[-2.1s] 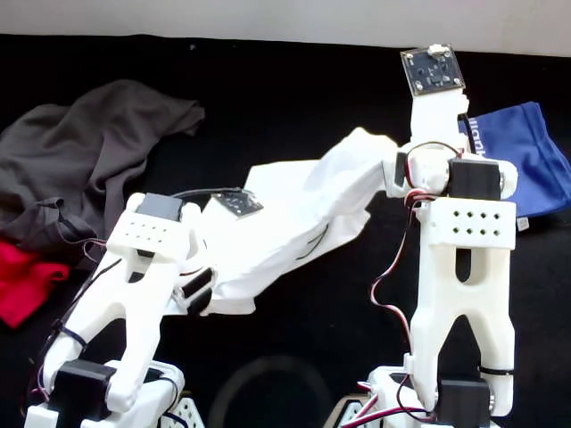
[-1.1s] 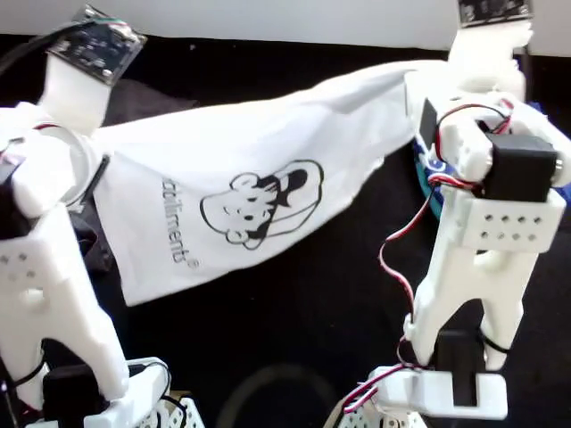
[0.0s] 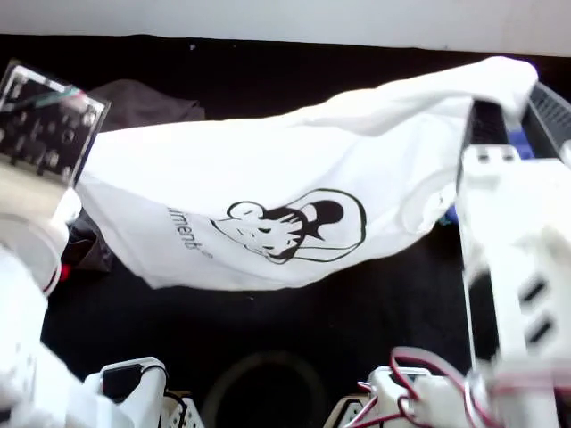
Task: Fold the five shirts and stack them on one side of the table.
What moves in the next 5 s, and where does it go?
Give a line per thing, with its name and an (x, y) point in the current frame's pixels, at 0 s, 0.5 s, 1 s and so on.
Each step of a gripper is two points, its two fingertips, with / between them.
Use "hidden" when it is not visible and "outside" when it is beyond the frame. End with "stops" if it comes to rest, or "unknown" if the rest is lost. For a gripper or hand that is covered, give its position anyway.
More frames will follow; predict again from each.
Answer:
white printed T-shirt: (289, 182) (305, 244) (303, 228) (283, 180) (285, 177) (310, 240) (304, 255) (282, 227) (270, 207) (275, 237) (275, 246)
left gripper: (68, 169)/(61, 165) (70, 209)/(62, 207) (94, 199)/(87, 196) (105, 152)/(98, 148) (85, 157)/(79, 153) (35, 199)/(27, 197) (83, 217)/(76, 214) (111, 173)/(104, 170) (128, 123)/(122, 120) (149, 180)/(144, 177) (138, 195)/(133, 193)
right gripper: (496, 86)/(511, 83) (535, 163)/(552, 160) (498, 119)/(514, 116) (445, 68)/(455, 67) (460, 68)/(472, 67) (523, 181)/(540, 179) (498, 147)/(513, 144) (434, 97)/(445, 95) (395, 91)/(402, 91) (360, 151)/(366, 150) (368, 163)/(375, 162)

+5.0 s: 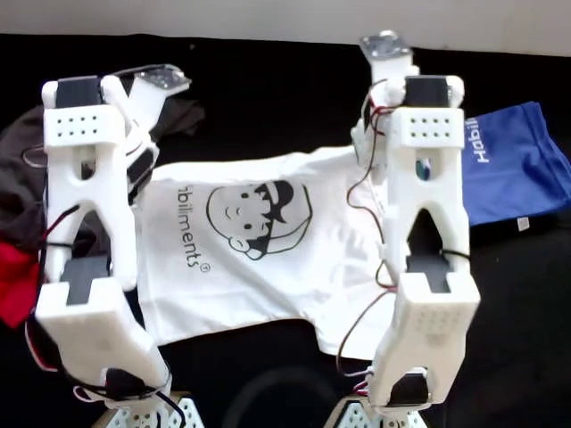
white printed T-shirt: (275, 246) (278, 257) (280, 270) (281, 273) (281, 274) (281, 274) (281, 274) (281, 274) (280, 270) (273, 250) (270, 233)
left gripper: (138, 195)/(133, 193) (144, 251)/(138, 249) (150, 281)/(145, 278) (156, 309)/(151, 306) (162, 330)/(156, 327) (164, 331)/(145, 320) (144, 300)/(123, 292) (143, 273)/(129, 267) (165, 258)/(159, 254) (154, 232)/(147, 229) (145, 206)/(139, 203)
right gripper: (368, 163)/(375, 162) (384, 223)/(390, 222) (393, 296)/(400, 294) (396, 332)/(402, 330) (397, 337)/(403, 335) (397, 337)/(408, 333) (404, 300)/(428, 292) (388, 267)/(409, 262) (366, 233)/(375, 231) (358, 207)/(366, 205) (357, 176)/(365, 175)

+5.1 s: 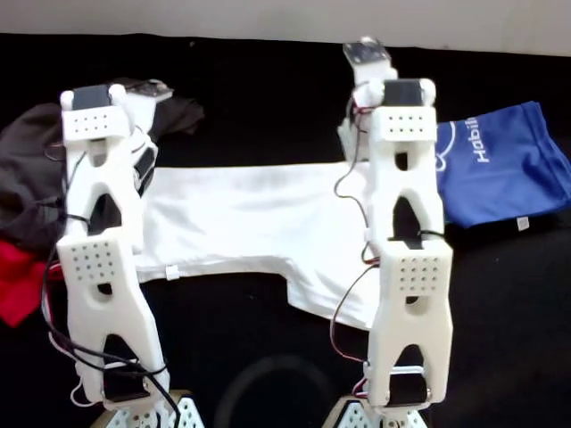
left gripper: (144, 201)/(137, 198) (146, 241)/(140, 239) (147, 266)/(141, 263) stops
right gripper: (357, 170)/(365, 169) (340, 183)/(348, 181) (327, 226)/(334, 224) (318, 280)/(325, 276) (313, 285)/(320, 281) (322, 298)/(329, 294) (339, 295)/(347, 291) (352, 287)/(360, 284) (356, 301)/(364, 296) (324, 315)/(338, 307) (318, 322)/(342, 307)

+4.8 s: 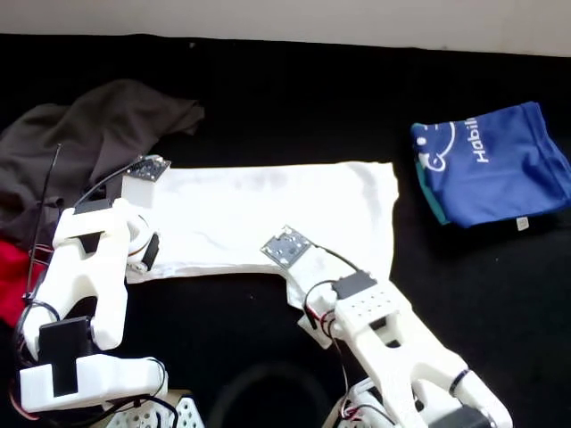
white printed T-shirt: (269, 230) (269, 230) (269, 229) (256, 218) (251, 214) stops
left gripper: (146, 267)/(140, 264) (146, 267)/(140, 264) (146, 267)/(140, 264) (146, 267)/(140, 264) (146, 267)/(140, 264) (146, 267)/(140, 264) (146, 267)/(140, 264) (146, 267)/(140, 264) (141, 261)/(135, 258) (94, 244)/(87, 243) (53, 235)/(47, 237)
right gripper: (319, 323)/(343, 309) (317, 320)/(341, 306) (335, 311)/(343, 307) (336, 241)/(343, 237) (340, 194)/(347, 191) (346, 194)/(354, 191) (352, 214)/(363, 211) (359, 235)/(371, 231) (357, 226)/(381, 220) (364, 235)/(392, 228) (370, 247)/(399, 238)

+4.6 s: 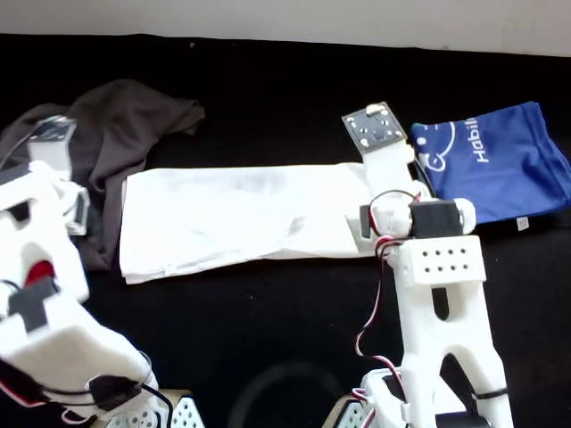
white printed T-shirt: (251, 217) (251, 217) (251, 217) (251, 217) (251, 217) (236, 220) (222, 222) (214, 224) (232, 223) (250, 221) (265, 220)
dark grey shirt: (87, 166) (80, 160) (72, 154) stops
left gripper: (82, 240)/(76, 240) (45, 234)/(39, 236) (9, 228)/(3, 232) (90, 196)/(82, 198) (131, 239)/(96, 241) (116, 242)/(91, 243) (101, 245)/(86, 246) (100, 245)/(94, 246) (158, 238)/(152, 237) (217, 230)/(210, 228) (265, 220)/(259, 216)
right gripper: (366, 238)/(394, 230) (371, 249)/(400, 240) (377, 260)/(406, 251) (375, 273)/(404, 263) (375, 273)/(404, 263) (379, 279)/(408, 269) (384, 284)/(412, 275) (388, 292)/(415, 283) (391, 305)/(414, 300) (394, 319)/(412, 317) (397, 330)/(411, 331)

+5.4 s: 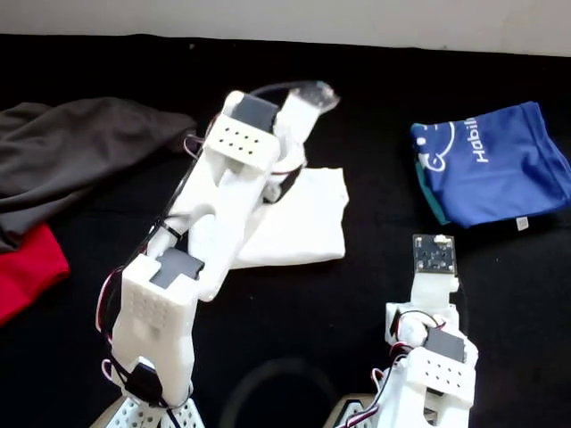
white printed T-shirt: (266, 218) (279, 214) (284, 210) stops
left gripper: (272, 204)/(266, 201) (317, 194)/(311, 191) (332, 193)/(314, 182) (287, 177)/(256, 167) (328, 222)/(302, 202) (357, 227)/(334, 203) (321, 230)/(312, 222) (281, 191)/(272, 186) (221, 183)/(214, 181) (225, 178)/(218, 177) (229, 255)/(223, 251)
right gripper: (398, 330)/(412, 331) (398, 331)/(412, 332) (398, 331)/(412, 332) (397, 330)/(411, 331) (397, 330)/(411, 331) (397, 330)/(411, 331) (397, 330)/(411, 331) (397, 330)/(411, 331) (397, 330)/(411, 331) (397, 326)/(412, 328) (394, 278)/(416, 277)

